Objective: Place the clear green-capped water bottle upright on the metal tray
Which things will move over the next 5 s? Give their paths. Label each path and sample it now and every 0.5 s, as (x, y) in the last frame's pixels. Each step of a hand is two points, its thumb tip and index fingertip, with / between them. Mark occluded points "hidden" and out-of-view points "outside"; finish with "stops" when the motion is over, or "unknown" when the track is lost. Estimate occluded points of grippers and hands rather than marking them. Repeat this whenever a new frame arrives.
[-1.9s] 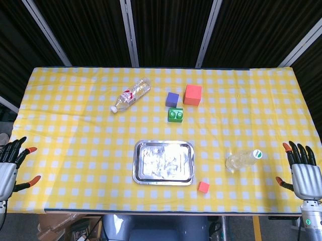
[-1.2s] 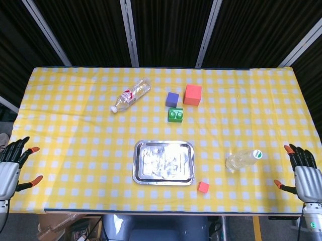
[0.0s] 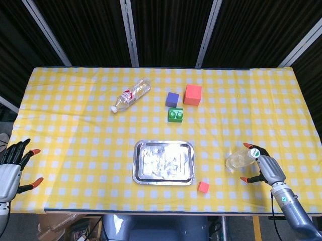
clear green-capped water bottle: (242, 159) (242, 161) (241, 158) (218, 159) (201, 163) (194, 150) (198, 160) (203, 157) (208, 150) (195, 167) (170, 179)
left robot hand: (43, 178)/(40, 150) (43, 178)/(41, 151) (44, 178)/(42, 151) (44, 177)/(41, 150) (41, 174)/(35, 148) (39, 174)/(32, 147) (39, 175)/(33, 148) (41, 176)/(36, 149) (40, 176)/(34, 149) (40, 176)/(35, 149) (42, 175)/(37, 148)
right robot hand: (241, 178)/(243, 144) (236, 170)/(238, 152) (234, 167)/(237, 149) (212, 170)/(213, 150) (197, 173)/(197, 152) (191, 161)/(189, 138) (197, 172)/(195, 148) (201, 169)/(199, 146) (207, 163)/(204, 138) (194, 179)/(191, 155) (167, 192)/(163, 169)

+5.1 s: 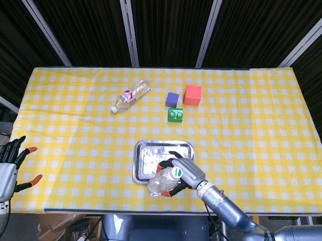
clear green-capped water bottle: (164, 181) (205, 154) (206, 158) (183, 168) (197, 163) (212, 166) (188, 179) (171, 171) (170, 165) (171, 164) (173, 167)
right robot hand: (162, 194)/(157, 172) (201, 166)/(200, 145) (203, 170)/(200, 149) (181, 180)/(176, 158) (194, 175)/(191, 153) (208, 177)/(206, 156) (187, 191)/(182, 169) (169, 182)/(165, 160) (169, 175)/(166, 155) (171, 174)/(167, 155) (173, 177)/(168, 156)

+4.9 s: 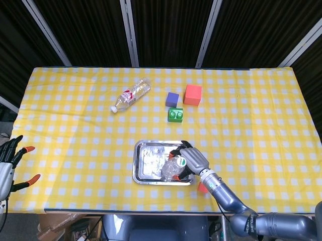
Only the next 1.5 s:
right robot hand: (173, 177)/(169, 158) (173, 178)/(166, 148) (206, 180)/(196, 149) (244, 177)/(242, 144)

